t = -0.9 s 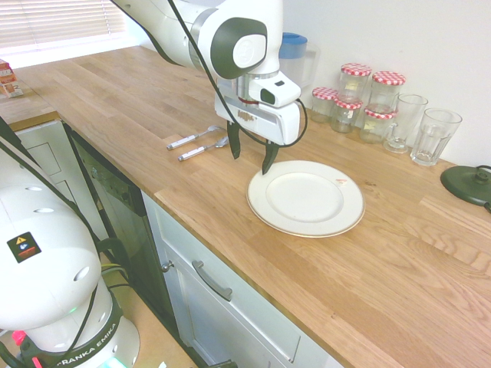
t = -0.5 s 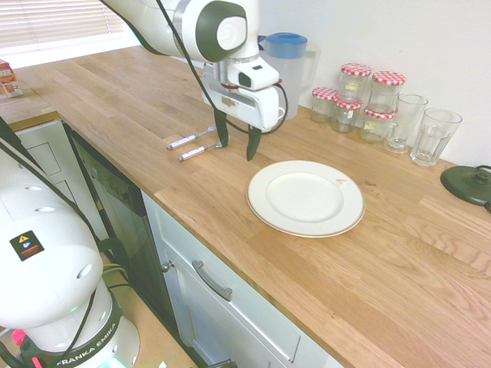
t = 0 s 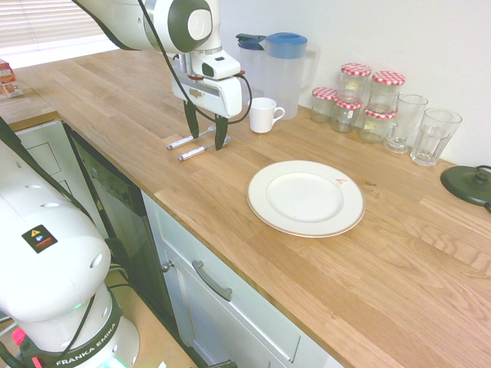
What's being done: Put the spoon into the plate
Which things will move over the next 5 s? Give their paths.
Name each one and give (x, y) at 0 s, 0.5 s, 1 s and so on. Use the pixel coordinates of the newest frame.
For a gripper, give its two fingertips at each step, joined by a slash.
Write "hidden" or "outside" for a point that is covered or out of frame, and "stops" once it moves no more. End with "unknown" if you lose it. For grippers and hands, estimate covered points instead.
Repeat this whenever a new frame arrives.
spoon with white handle: (204, 149) (204, 149) (204, 149) (204, 149) (206, 149) (208, 148) (218, 137) (257, 134) (304, 173) (322, 197) (319, 199)
robot gripper: (196, 138)/(218, 150) (183, 147)/(203, 159) (183, 149)/(201, 159) (184, 149)/(200, 159) (189, 150)/(201, 157) (194, 150)/(202, 156) (207, 140)/(212, 144) (244, 138)/(249, 142) (291, 178)/(297, 182) (309, 201)/(315, 206) (306, 204)/(312, 209)

